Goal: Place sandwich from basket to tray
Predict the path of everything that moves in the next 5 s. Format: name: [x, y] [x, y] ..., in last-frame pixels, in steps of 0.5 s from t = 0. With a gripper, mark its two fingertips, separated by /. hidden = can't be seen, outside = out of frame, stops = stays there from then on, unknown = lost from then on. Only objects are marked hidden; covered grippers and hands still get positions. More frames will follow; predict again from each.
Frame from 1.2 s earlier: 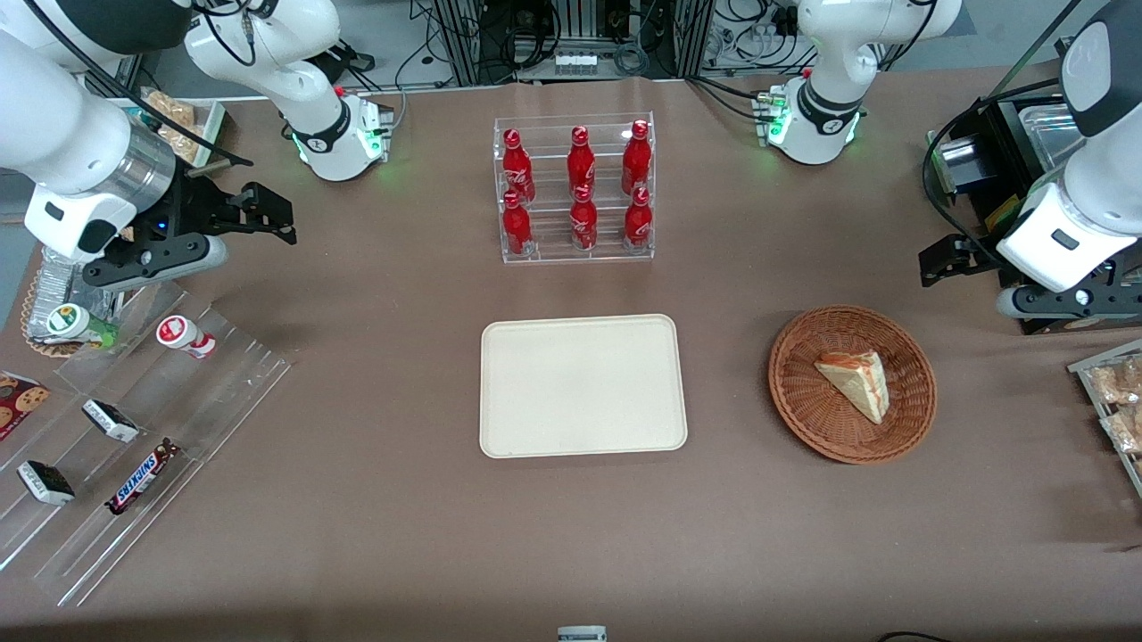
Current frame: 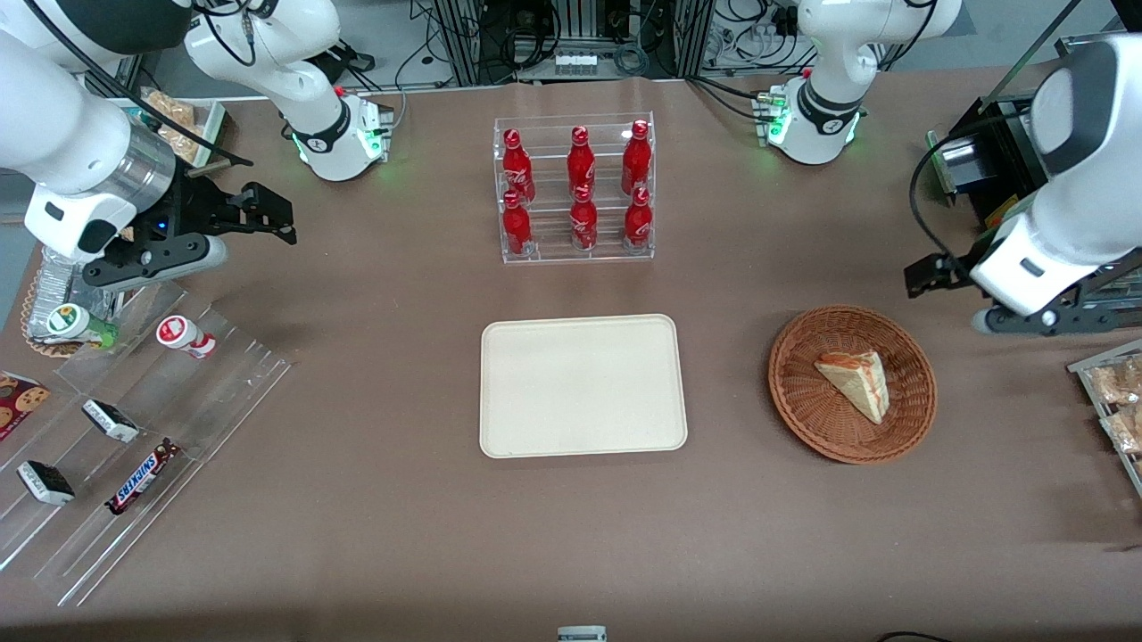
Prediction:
triangular sandwich: [856, 382] [856, 382] [856, 382] [854, 382] [776, 393] [681, 399] [591, 395] [578, 391] stops
gripper: [911, 293]/[978, 292] [864, 343]/[919, 338] [855, 376]/[890, 346] [851, 381]/[864, 360] [834, 383]/[841, 376] [672, 381]/[679, 377] [576, 367]/[583, 365] [572, 370]/[590, 367] [582, 364]/[635, 349] [736, 369]/[794, 347] [872, 336]/[939, 321]

